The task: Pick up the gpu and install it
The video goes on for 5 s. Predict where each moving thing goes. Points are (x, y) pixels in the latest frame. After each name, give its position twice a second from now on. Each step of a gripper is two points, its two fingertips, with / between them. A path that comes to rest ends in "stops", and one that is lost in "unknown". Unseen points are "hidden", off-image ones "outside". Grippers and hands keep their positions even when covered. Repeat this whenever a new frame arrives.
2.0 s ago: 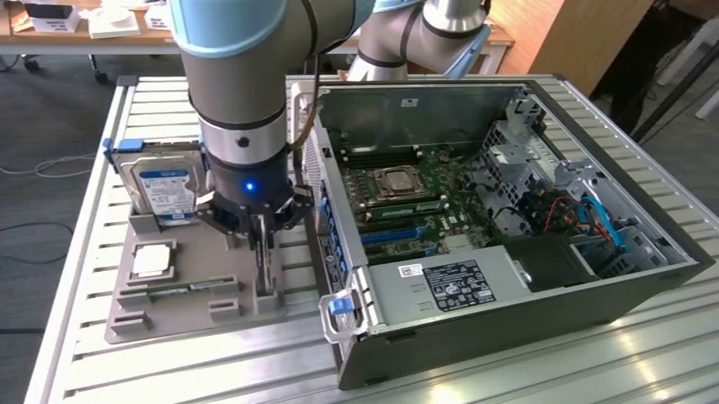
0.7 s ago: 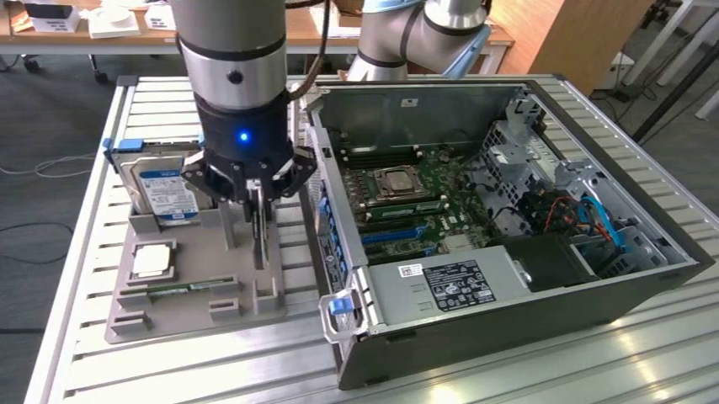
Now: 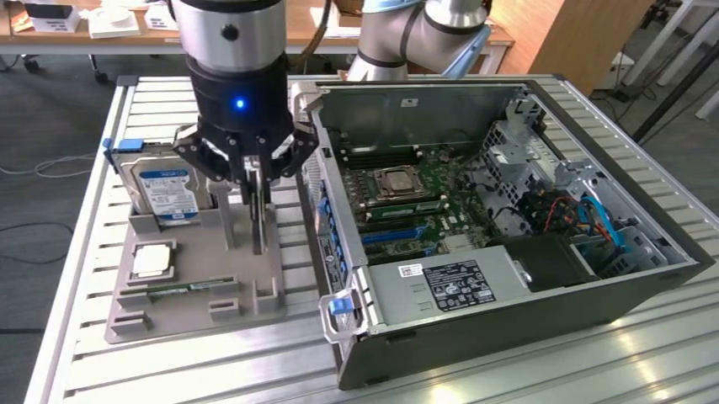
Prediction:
graphics card: (256, 208) (255, 194) (253, 178) (251, 161) (250, 143) (248, 128) (249, 118) (258, 117) (270, 117) (291, 116) (308, 116)
black two-finger gripper: (247, 203)/(267, 202) (245, 189)/(266, 188) (243, 174)/(265, 173) (241, 158)/(264, 157) (239, 140)/(262, 139) (236, 127)/(261, 126) (237, 117)/(261, 115) (246, 116)/(270, 115) (257, 116)/(282, 114) (278, 115)/(303, 114) (294, 114)/(319, 113)

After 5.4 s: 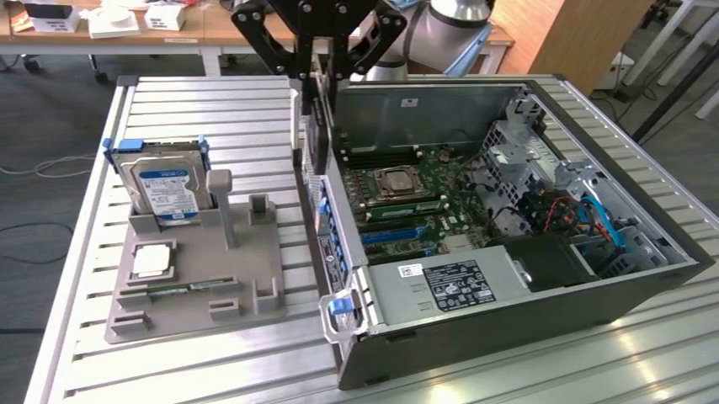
graphics card: (320, 116) (337, 116) (354, 116) (371, 116) (388, 116) (405, 116) (422, 116) (434, 115) (445, 114) (455, 112) (468, 112)
black two-finger gripper: (307, 114)/(331, 113) (323, 114)/(347, 113) (339, 113)/(363, 112) (358, 113)/(381, 112) (377, 112)/(399, 111) (396, 112)/(417, 111) (415, 111)/(435, 110) (429, 111)/(447, 110) (441, 111)/(459, 109) (453, 111)/(471, 109) (467, 111)/(484, 109)

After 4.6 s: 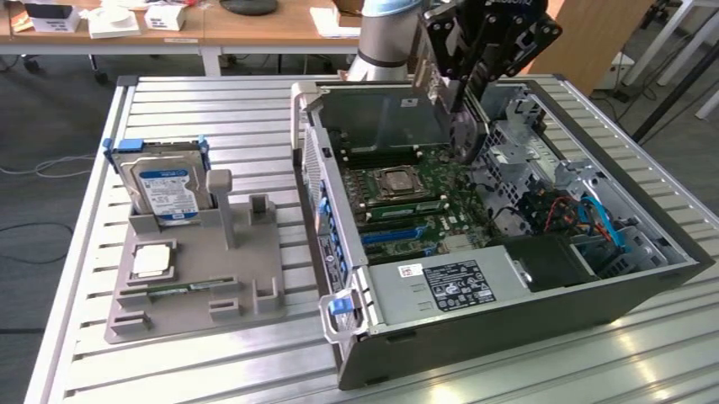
graphics card: (457, 112) (470, 112) (479, 112) (479, 110) (478, 107) (477, 104) (475, 101) stops
black two-finger gripper: (455, 111)/(473, 109) (469, 111)/(486, 109) (478, 111)/(495, 109) (478, 109)/(495, 107) (476, 107)/(493, 104) (474, 103)/(491, 101) (473, 100)/(489, 98) stops

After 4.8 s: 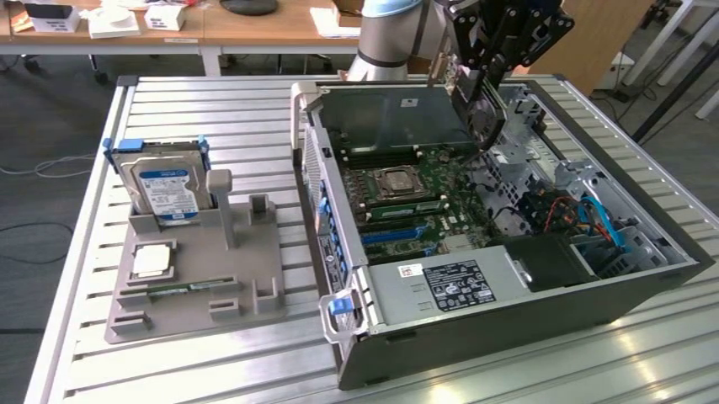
graphics card: (473, 99) (472, 98) (470, 97) (468, 96) (466, 96) (464, 95) (462, 94) (460, 94) (458, 94) stops

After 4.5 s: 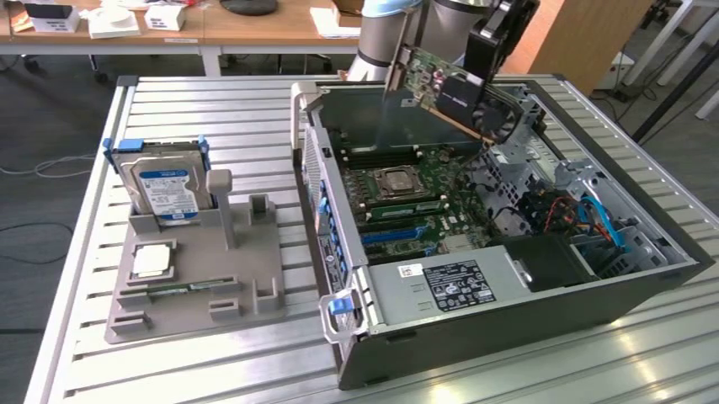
graphics card: (456, 94) (454, 95) (453, 96) (451, 97) (449, 98) (448, 99) (446, 101) (445, 102) (445, 104) stops

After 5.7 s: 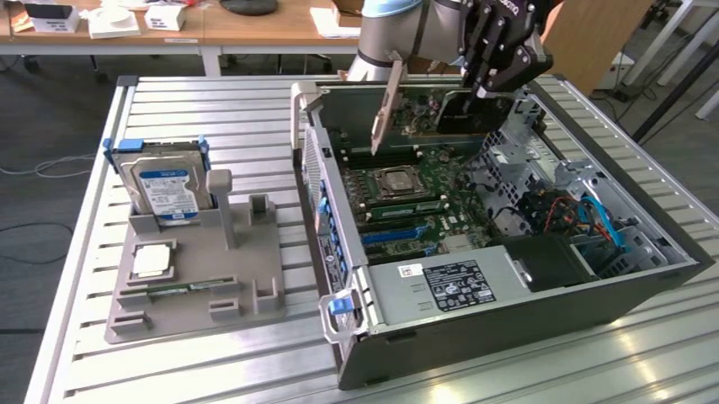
graphics card: (444, 110) (442, 116) (439, 120) (438, 123) (435, 128) (432, 134) (430, 136) stops
black two-finger gripper: (473, 113)/(466, 103) (471, 119)/(464, 109) (469, 123)/(462, 113) (467, 126)/(460, 116) (464, 131)/(457, 121) (460, 137)/(454, 127) (458, 139)/(453, 129) stops

